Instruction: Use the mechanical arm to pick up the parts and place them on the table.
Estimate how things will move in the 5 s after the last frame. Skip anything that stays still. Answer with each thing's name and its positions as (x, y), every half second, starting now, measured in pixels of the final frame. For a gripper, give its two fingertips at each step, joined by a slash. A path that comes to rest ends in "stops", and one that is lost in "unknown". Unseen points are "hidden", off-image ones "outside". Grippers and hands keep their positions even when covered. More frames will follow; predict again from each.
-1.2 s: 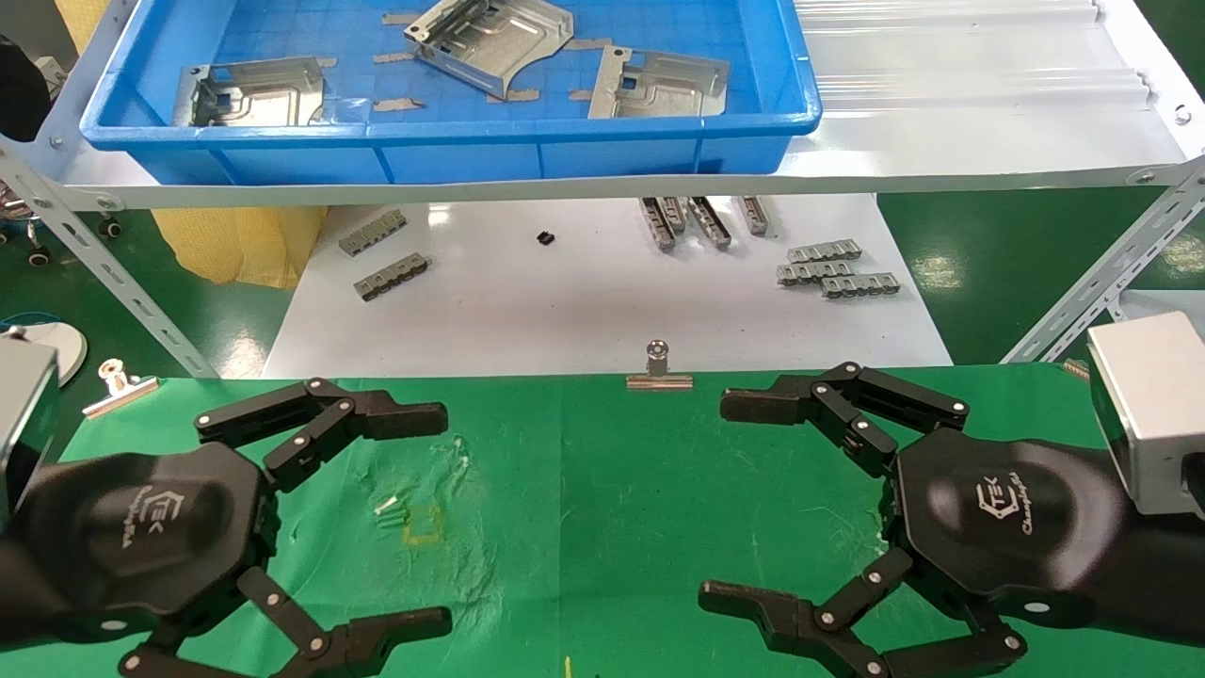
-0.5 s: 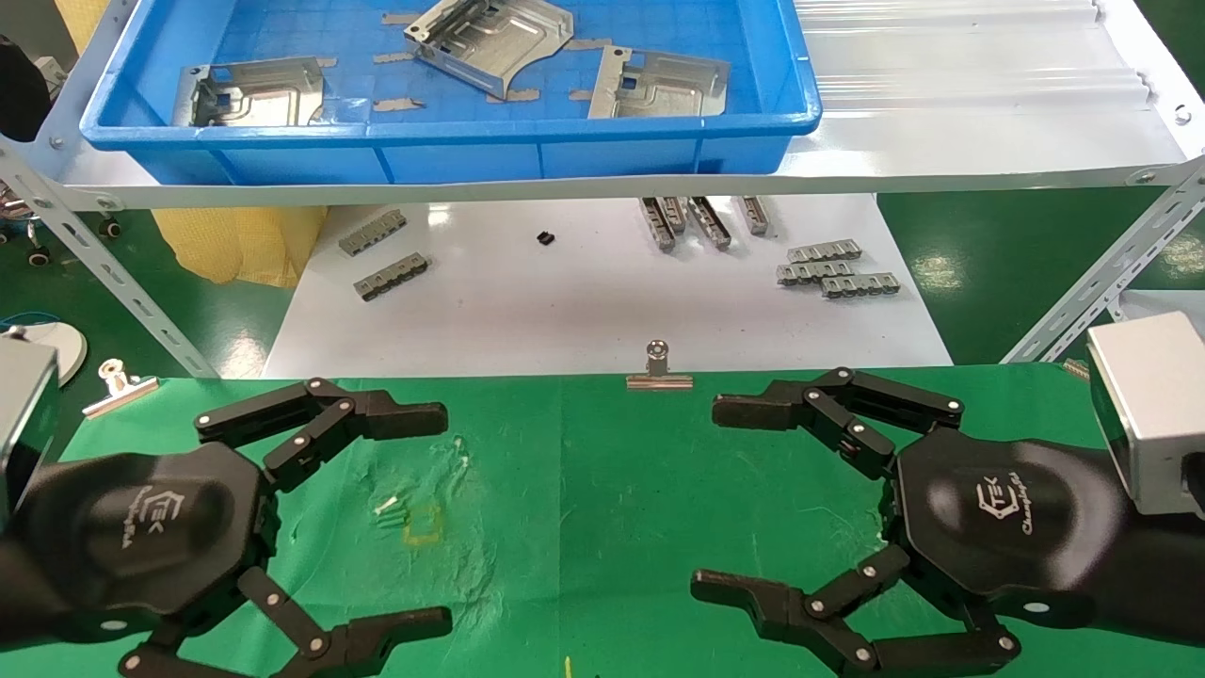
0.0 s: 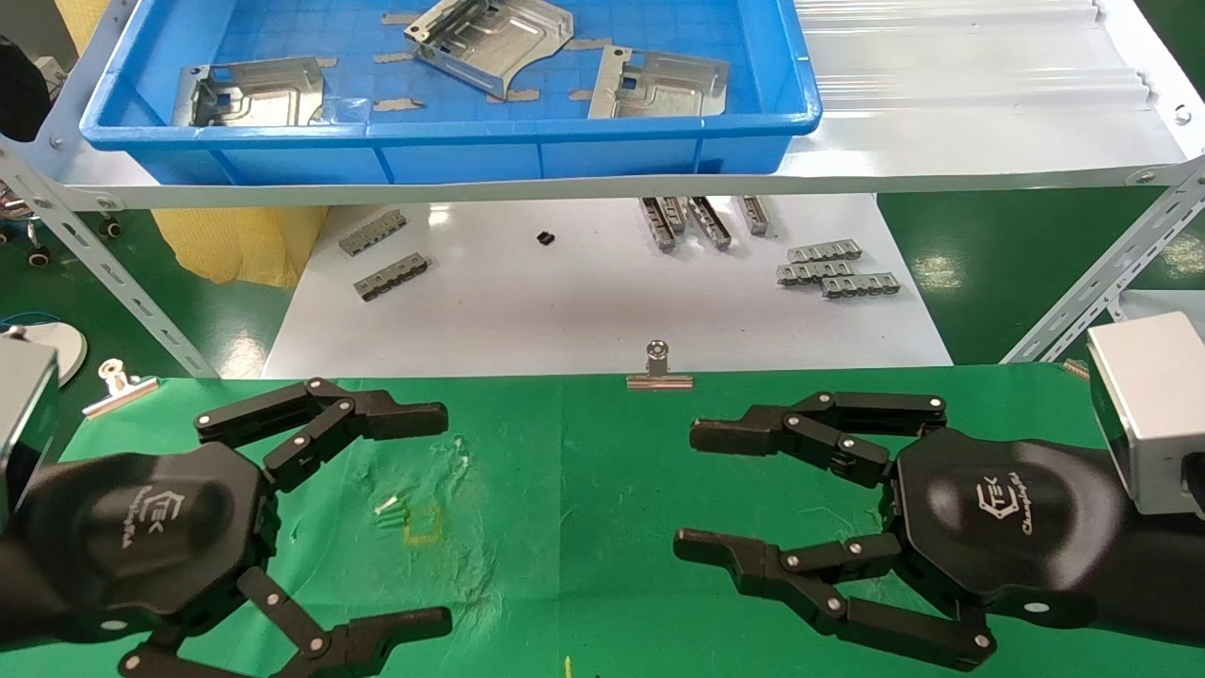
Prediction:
stamped metal plate: (489, 38) (489, 38) (489, 38) (489, 38) (489, 38) (489, 38) (489, 38) (505, 25) (525, 8) (527, 111) (471, 383)
robot's left gripper: (443, 600)/(441, 435) (443, 600)/(441, 435) (444, 598)/(442, 433) (483, 351)/(455, 219) (480, 7)/outside (485, 30)/outside (482, 28)/outside (460, 11)/outside outside (515, 52)/(508, 37) (468, 362)/(468, 347)
robot's right gripper: (753, 538)/(757, 442) (743, 503)/(745, 469) (743, 489)/(743, 481) (743, 489)/(743, 482) (743, 489)/(743, 482) (743, 495)/(744, 476) (748, 522)/(751, 454) (763, 555)/(766, 431) (773, 570)/(775, 423) stops

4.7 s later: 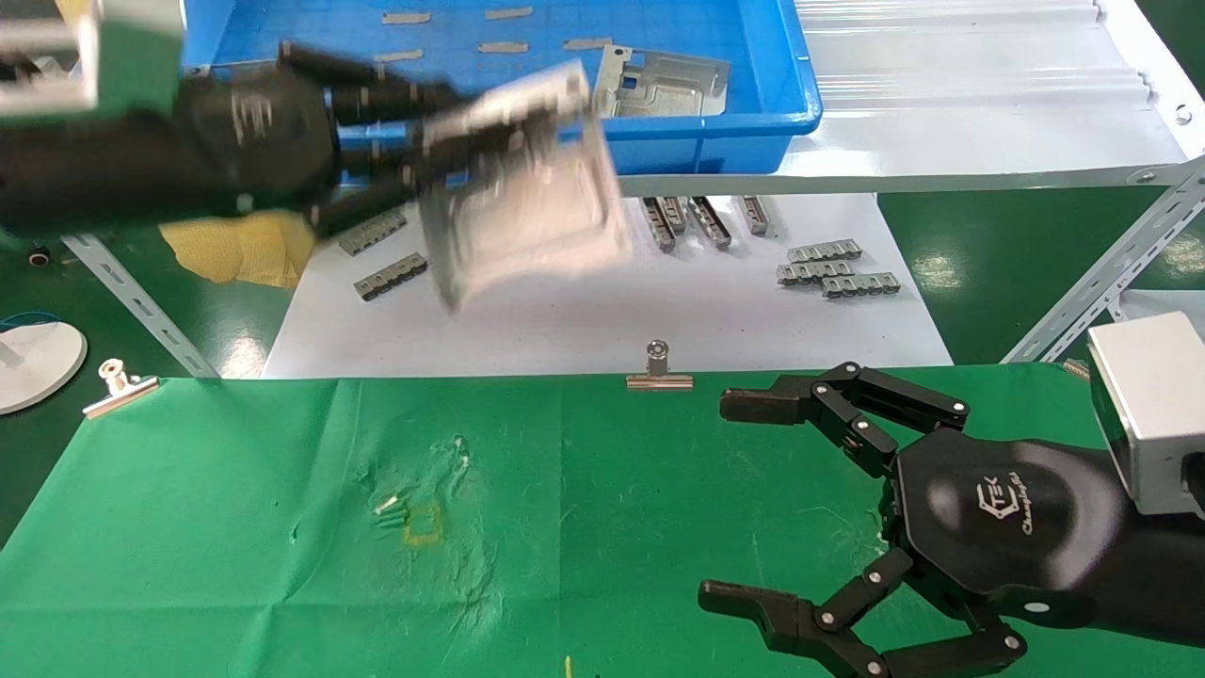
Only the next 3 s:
stamped metal plate: (523, 185) (437, 516) (429, 523) (422, 529) stops
robot's left gripper: (495, 172)/(491, 155) (446, 434)/(447, 420) (427, 472)/(428, 457) (433, 464)/(432, 432) (428, 466)/(420, 401) (435, 462)/(421, 377) (442, 456)/(423, 362)

